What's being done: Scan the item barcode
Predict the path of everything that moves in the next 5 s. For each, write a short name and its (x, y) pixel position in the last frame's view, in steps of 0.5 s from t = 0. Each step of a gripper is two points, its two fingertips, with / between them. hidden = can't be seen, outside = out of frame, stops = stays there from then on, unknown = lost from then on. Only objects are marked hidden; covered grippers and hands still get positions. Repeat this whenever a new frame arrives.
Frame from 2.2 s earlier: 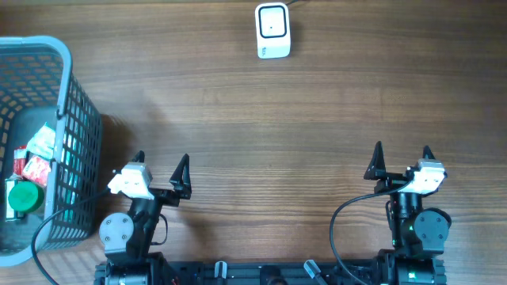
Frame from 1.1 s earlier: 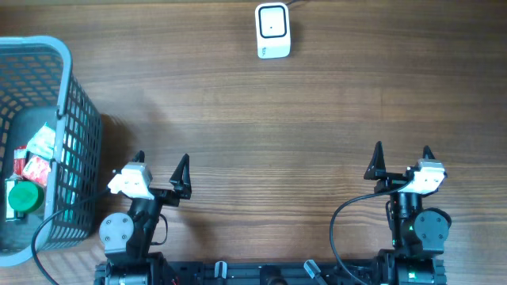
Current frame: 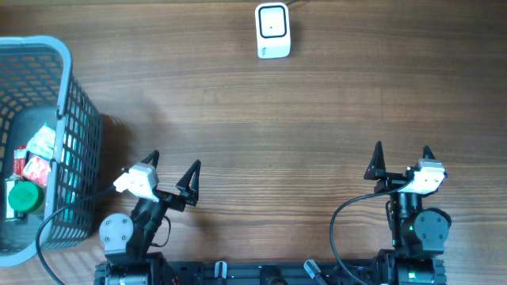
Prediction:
robot's left gripper: (159, 152)/(196, 161) (159, 152)/(196, 161) (150, 140)/(189, 150) (119, 89)/(169, 99) (86, 80)/(135, 68) outside/(18, 48) outside outside (10, 216)/(10, 172) (23, 215)/(22, 175) (34, 216)/(32, 178)

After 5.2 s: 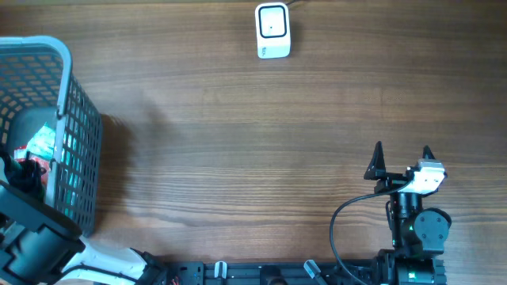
jar with green lid: (26, 196) (27, 192) (6, 138) (84, 92) (211, 103) (217, 105) (219, 142) stops
robot's left gripper: (39, 210)/(38, 188) (31, 199)/(30, 182) (2, 148)/outside (87, 99)/(86, 77) (198, 105)/(215, 91) (208, 107)/(224, 96) (214, 143)/(230, 134) (207, 138)/(243, 122) (23, 106)/(57, 55) (13, 158)/(12, 111) (58, 168)/(57, 136)

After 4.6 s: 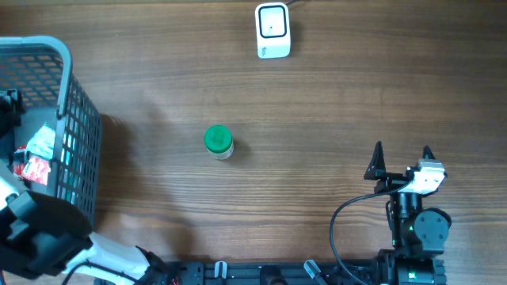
teal wipes packet: (44, 142) hidden (43, 138) (42, 125) (61, 99) (197, 104) (280, 140) (290, 153) (285, 159) stops
robot's left gripper: (25, 157)/(24, 114) (63, 171)/(62, 140) (65, 156)/(65, 156) (27, 140)/(27, 140) (44, 117)/(44, 117) (198, 118)/(198, 118) (279, 152)/(279, 152) (266, 160)/(304, 157) (220, 91)/(271, 86) (82, 105)/(131, 73) outside/(2, 66)

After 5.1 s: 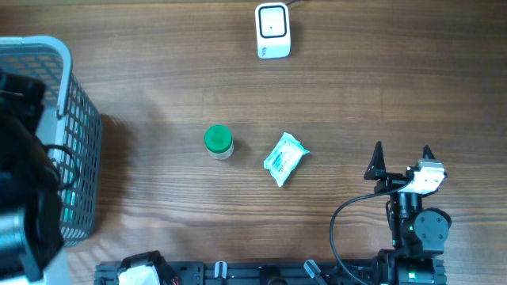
small red and white pack: hidden (36, 172) (36, 172) (36, 172) hidden hidden (5, 113) (120, 114) (243, 115) (319, 139) (309, 171)
robot's left gripper: outside (4, 167)/(7, 119) (33, 189)/(34, 151) (51, 194)/(51, 164) (51, 179)/(51, 178) (22, 143)/(21, 142) (30, 123)/(30, 123) (110, 102)/(110, 102) (251, 129)/(251, 129) (321, 153)/(322, 153) (300, 172)/(325, 170)

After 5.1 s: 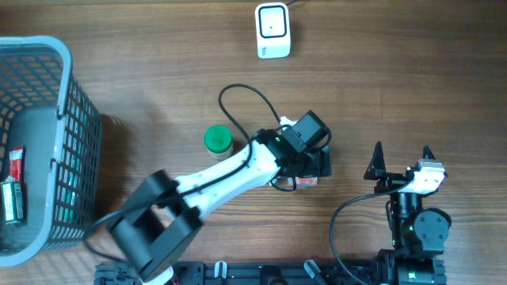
robot's left gripper: (290, 169)/(328, 166) (233, 131)/(275, 123) (149, 104)/(193, 86) (67, 56)/(112, 26) (12, 59)/(54, 18) outside outside outside (4, 213)/outside (5, 219)/(2, 188) (22, 194)/(22, 194)

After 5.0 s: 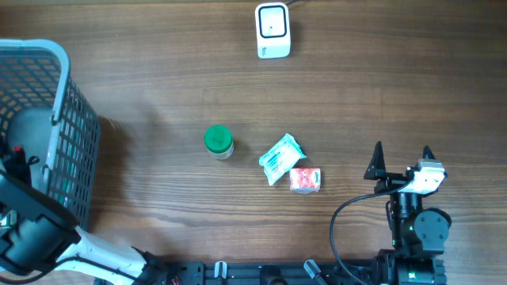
robot's left gripper: (22, 194)/(22, 194) outside (3, 212)/(3, 212) (49, 174)/(49, 174) (31, 195)/(20, 158) (21, 215)/outside (22, 206)/(21, 204) (15, 188)/(13, 185) outside (138, 157)/(139, 154) (189, 172)/(193, 169)

